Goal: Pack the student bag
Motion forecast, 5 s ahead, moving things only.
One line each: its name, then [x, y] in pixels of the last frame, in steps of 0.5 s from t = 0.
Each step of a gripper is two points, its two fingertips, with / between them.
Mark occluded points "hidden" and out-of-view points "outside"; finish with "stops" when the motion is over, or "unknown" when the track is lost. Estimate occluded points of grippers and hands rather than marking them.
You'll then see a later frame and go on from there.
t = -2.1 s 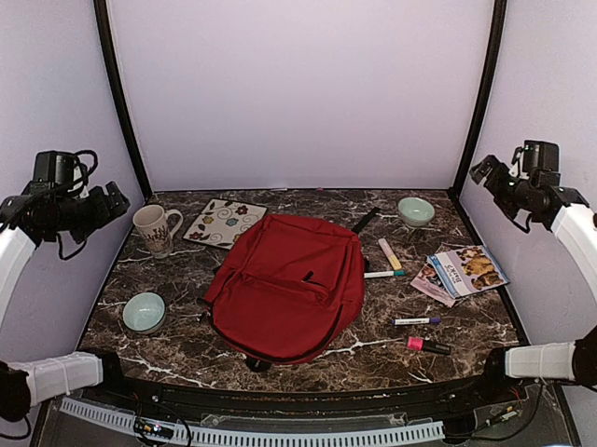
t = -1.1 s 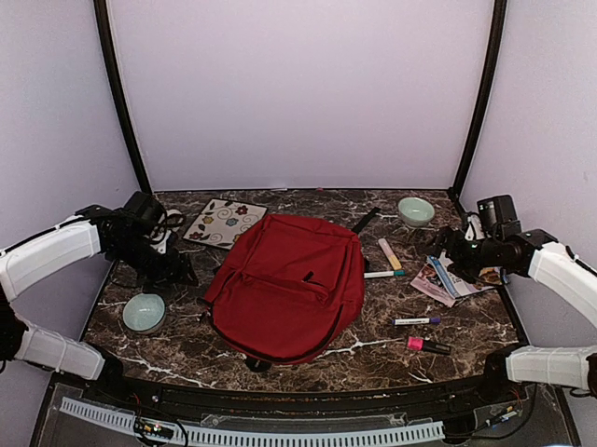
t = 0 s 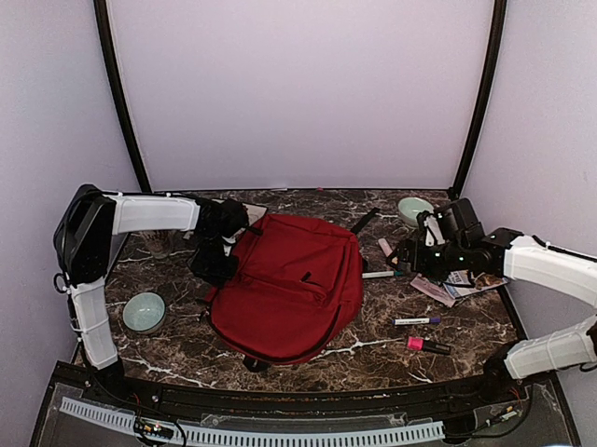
robot's left gripper: [220, 286]/[221, 286] [225, 282]/[227, 282] [217, 274]/[237, 275] [226, 296]/[227, 296] [225, 307]/[227, 307] [224, 280]/[245, 276] [249, 279]/[266, 288] [256, 291]/[257, 292] [266, 299]/[268, 299] [260, 286]/[276, 290] [256, 286]/[268, 296]
robot's right gripper: [387, 261]/[415, 268] [376, 278]/[406, 281] [369, 285]/[396, 287] [353, 302]/[359, 302] [343, 257]/[344, 257] [368, 238]/[386, 243] [369, 295]/[388, 298] [360, 311]/[369, 313] [361, 277]/[361, 277] [379, 261]/[396, 261] [395, 273]/[423, 273]

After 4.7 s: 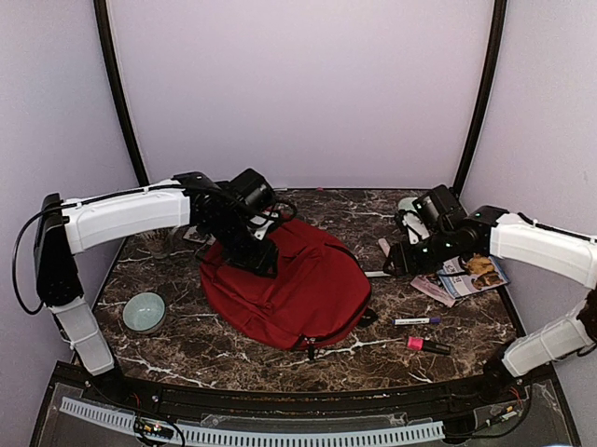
red backpack: [285, 281] [285, 281] [285, 281] [285, 281] [285, 281] [285, 281] [285, 280] [286, 279] [293, 270] [298, 269] [298, 269]
robot's left gripper: [259, 271]/[276, 277] [248, 313]/[259, 325] [252, 318]/[261, 335] [267, 327]/[271, 346] [271, 333]/[273, 352] [289, 329]/[291, 348] [295, 330]/[292, 348] [298, 341]/[298, 342] [312, 292]/[313, 294] [332, 286]/[333, 287] [338, 291]/[339, 292]
robot's right gripper: [385, 269]/[404, 267] [394, 276]/[420, 278] [379, 288]/[406, 288] [376, 295]/[404, 293] [373, 299]/[402, 297] [370, 303]/[399, 299] [370, 305]/[400, 300] [371, 305]/[400, 299] [378, 287]/[403, 283] [363, 295]/[382, 283] [346, 303]/[363, 287]

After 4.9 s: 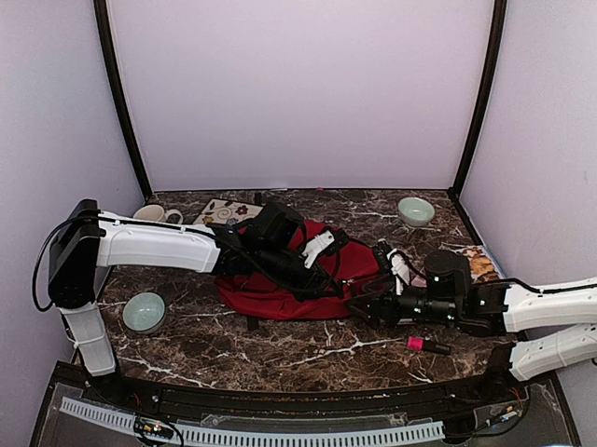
red backpack: [298, 269] [298, 269] [298, 270] [297, 271] [293, 273] [288, 276] [289, 278] [290, 281] [287, 282] [287, 285] [287, 287]
robot's left gripper: [338, 291]/[339, 292] [338, 293]/[339, 295] [338, 295]/[339, 296] [337, 297]/[338, 298] [330, 296]/[331, 297] [317, 296]/[318, 297] [315, 298]/[316, 300] [300, 305]/[301, 306] [287, 299]/[291, 305] [274, 293]/[287, 312] [282, 294]/[304, 318]
robot's right gripper: [345, 304]/[362, 288] [348, 302]/[367, 287] [347, 304]/[360, 293] [349, 298]/[353, 295] [345, 302]/[345, 302] [335, 308]/[335, 307] [336, 308]/[336, 308] [354, 313]/[354, 313] [349, 319]/[349, 319] [338, 319]/[338, 319] [342, 316]/[342, 316]

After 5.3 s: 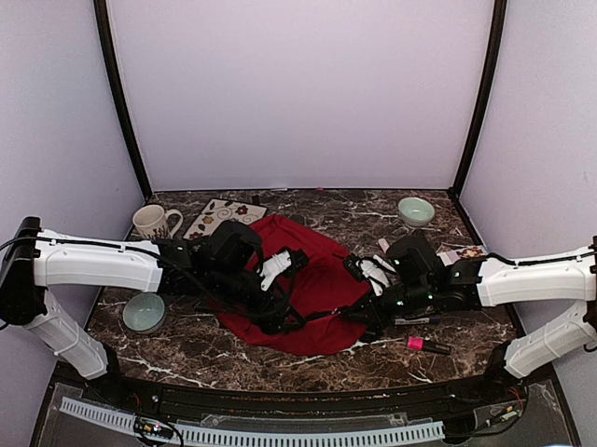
red backpack: [287, 287] [287, 287] [285, 287] [284, 289] [283, 290] [282, 292] [280, 294] stops
robot's left gripper: [288, 299]/[304, 325] [312, 310]/[318, 331] [292, 322]/[292, 324] [282, 298]/[292, 320] [309, 300]/[323, 322] [325, 313]/[325, 314] [304, 316]/[305, 316] [304, 316]/[305, 317] [297, 284]/[325, 308] [228, 318]/[254, 331] [226, 344]/[248, 351]
robot's right gripper: [346, 315]/[346, 315] [346, 316]/[346, 316] [370, 308]/[370, 308] [362, 305]/[362, 305] [354, 300]/[354, 300] [365, 292]/[365, 292] [375, 283]/[375, 283] [375, 284]/[376, 284] [370, 280]/[392, 270] [346, 309]/[359, 286] [319, 340]/[325, 309]

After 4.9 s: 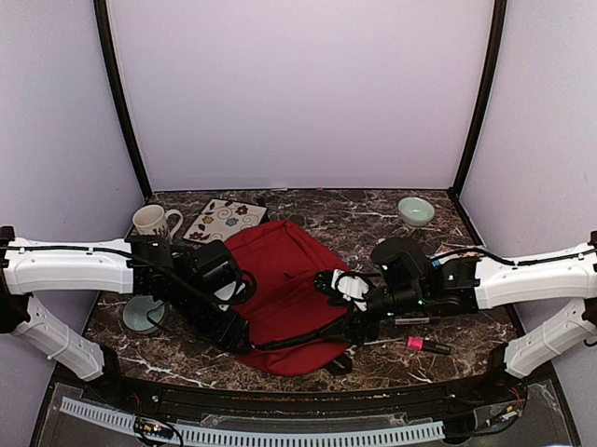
robot's left gripper: [224, 343]/[249, 351] [231, 345]/[248, 349] [241, 351]/[244, 352] [244, 345]/[244, 346] [241, 341]/[241, 341] [233, 345]/[233, 345] [224, 346]/[225, 347] [222, 318]/[242, 325] [259, 273]/[291, 292] [286, 245]/[313, 265] [275, 247]/[302, 266]
robot's right gripper: [322, 336]/[328, 305] [317, 349]/[321, 317] [310, 344]/[315, 312] [298, 349]/[299, 317] [297, 352]/[297, 349] [305, 350]/[305, 350] [308, 348]/[308, 348] [312, 324]/[319, 299] [372, 243]/[397, 235] [442, 249]/[464, 268] [466, 281]/[477, 306]

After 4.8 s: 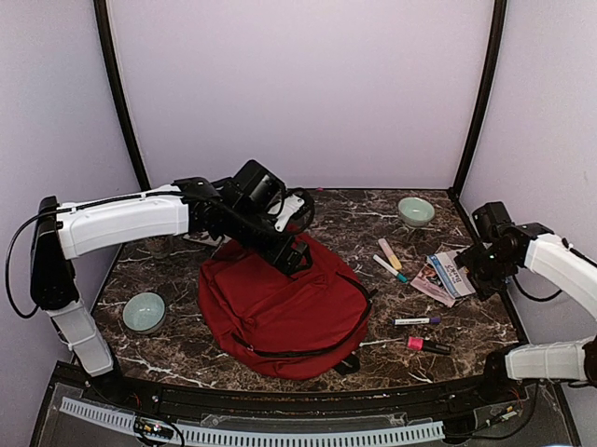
book with dogs on the cover: [468, 271] [468, 271] [468, 271] [468, 270] [464, 267] [463, 251] [462, 234] [445, 204] [369, 148] [306, 214] [280, 260]
robot's left gripper: [283, 246]/[310, 265] [273, 247]/[301, 263] [271, 247]/[300, 262] [271, 248]/[299, 264] [271, 251]/[298, 268] [274, 255]/[300, 270] [279, 255]/[303, 270] [281, 203]/[306, 215] [268, 174]/[281, 169] [241, 210]/[253, 219] [235, 212]/[241, 232]
robot's right gripper: [461, 267]/[477, 292] [467, 281]/[474, 304] [465, 282]/[468, 298] [464, 284]/[466, 296] [465, 289]/[466, 290] [466, 282]/[466, 283] [462, 274]/[462, 275] [458, 214]/[458, 215] [389, 164]/[389, 165] [337, 248]/[337, 247] [319, 272]/[319, 271]

